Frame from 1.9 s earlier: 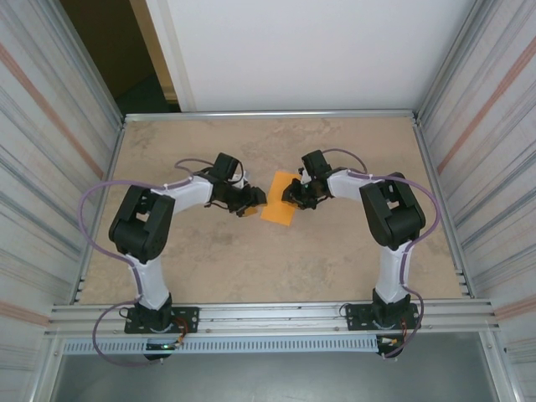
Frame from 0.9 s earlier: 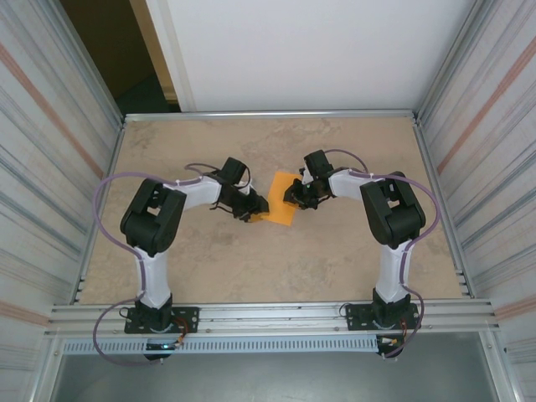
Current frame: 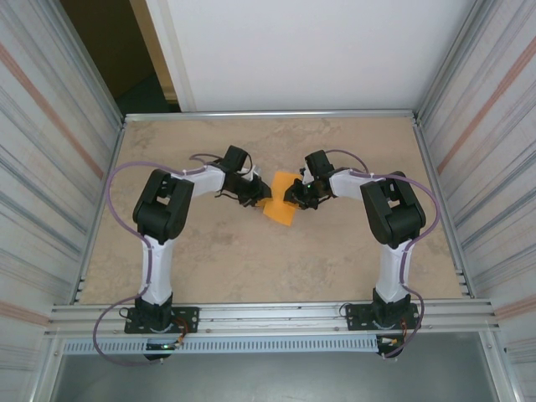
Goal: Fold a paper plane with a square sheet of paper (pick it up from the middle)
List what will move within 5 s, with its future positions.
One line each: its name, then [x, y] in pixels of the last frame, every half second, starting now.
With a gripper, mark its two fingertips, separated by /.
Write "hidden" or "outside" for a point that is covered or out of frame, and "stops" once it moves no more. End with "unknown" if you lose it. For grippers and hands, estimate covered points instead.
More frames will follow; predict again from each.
orange sheet of paper: [283, 198] [284, 198] [283, 198] [282, 199] [281, 199] [281, 199] [278, 205] [277, 209] stops
robot's left gripper: [270, 202]/[273, 200] [271, 201]/[272, 201] [269, 201]/[269, 201] [268, 201]/[269, 201] [268, 201]/[269, 201] [268, 202]/[269, 200] [252, 192]/[257, 187] [272, 196]/[276, 192] [271, 202]/[275, 199] stops
robot's right gripper: [285, 201]/[290, 203] [287, 197]/[296, 201] [270, 216]/[282, 211] [264, 218]/[276, 210] [270, 209]/[279, 205] [272, 208]/[274, 206] [272, 220]/[273, 219] [269, 229]/[270, 228] [274, 225]/[275, 225] [279, 223]/[279, 223] [279, 222]/[279, 222]

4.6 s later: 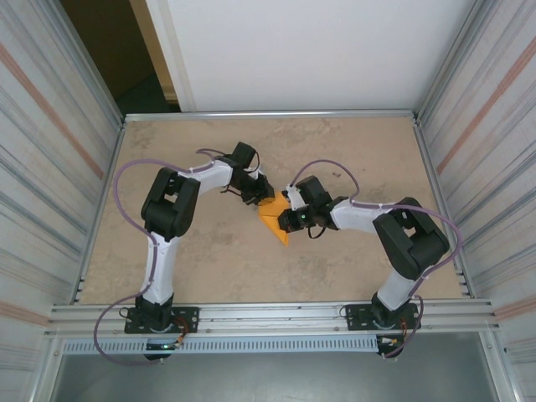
robot's left gripper: [272, 202]/[274, 200] [272, 202]/[275, 201] [272, 202]/[275, 201] [272, 202]/[275, 201] [273, 202]/[276, 201] [261, 190]/[266, 187] [264, 213]/[267, 211] [269, 219]/[271, 217] [268, 221]/[270, 219] [268, 221]/[270, 219] [267, 196]/[269, 195]

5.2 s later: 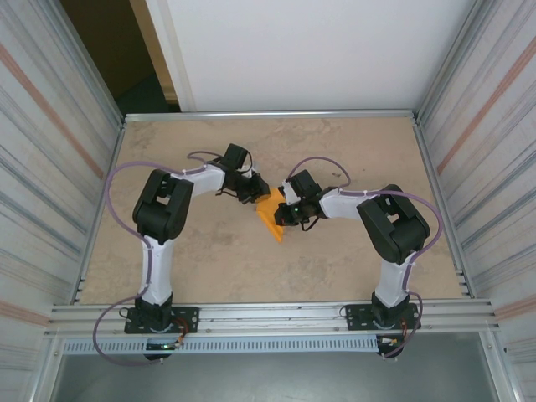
robot's left gripper: [268, 197]/[270, 196] [267, 199]/[269, 198] [267, 200]/[269, 199] [267, 200]/[269, 199] [266, 196]/[270, 194] [270, 217]/[272, 216] [272, 220]/[274, 219] stops

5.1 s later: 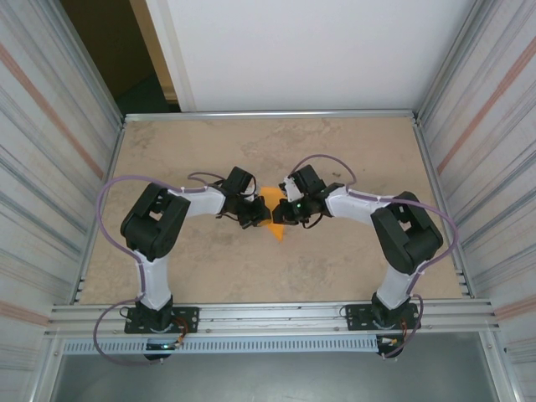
robot's left gripper: [270, 221]/[271, 221] [270, 221]/[271, 221] [270, 221]/[271, 220] [265, 219]/[267, 218] [263, 218]/[264, 218] [262, 218]/[263, 218] [261, 217]/[263, 217] [262, 214]/[263, 214] [268, 219]/[269, 219] [259, 214]/[260, 214] [245, 197]/[248, 196]
robot's right gripper: [273, 220]/[274, 220] [272, 229]/[272, 229] [272, 231]/[272, 232] [272, 231]/[272, 231] [272, 232]/[272, 232] [283, 245]/[284, 245] [272, 223]/[272, 223] [273, 228]/[273, 228] stops

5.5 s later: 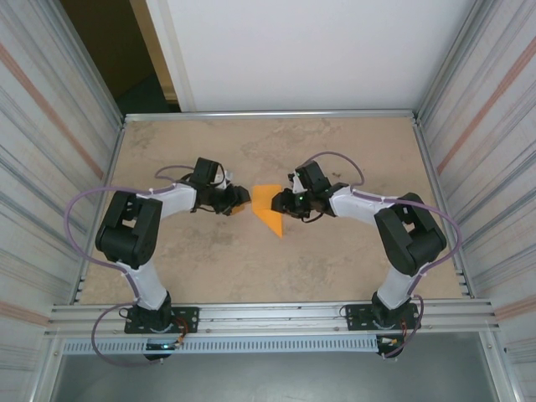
robot's left gripper: [245, 207]/[252, 201] [249, 211]/[256, 205] [252, 213]/[257, 208] [254, 211]/[259, 207] [260, 207]/[264, 204] [261, 208]/[264, 205] [260, 205]/[261, 205] [260, 202]/[260, 202] stops

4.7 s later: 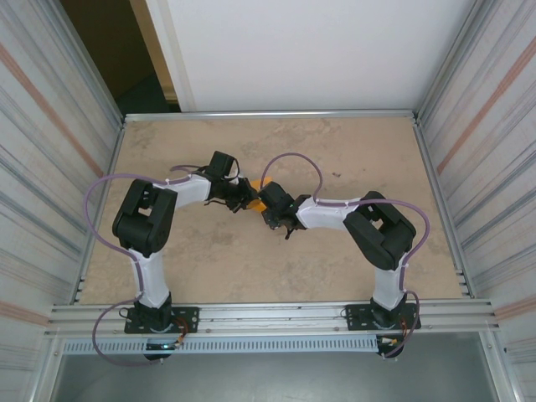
robot's left gripper: [259, 202]/[260, 201] [260, 199]/[260, 199] [260, 200]/[260, 199] [260, 199]/[260, 199] [251, 195]/[257, 189] [241, 203]/[248, 194] [258, 205]/[264, 198] [264, 205]/[271, 199] [264, 208]/[271, 202] stops

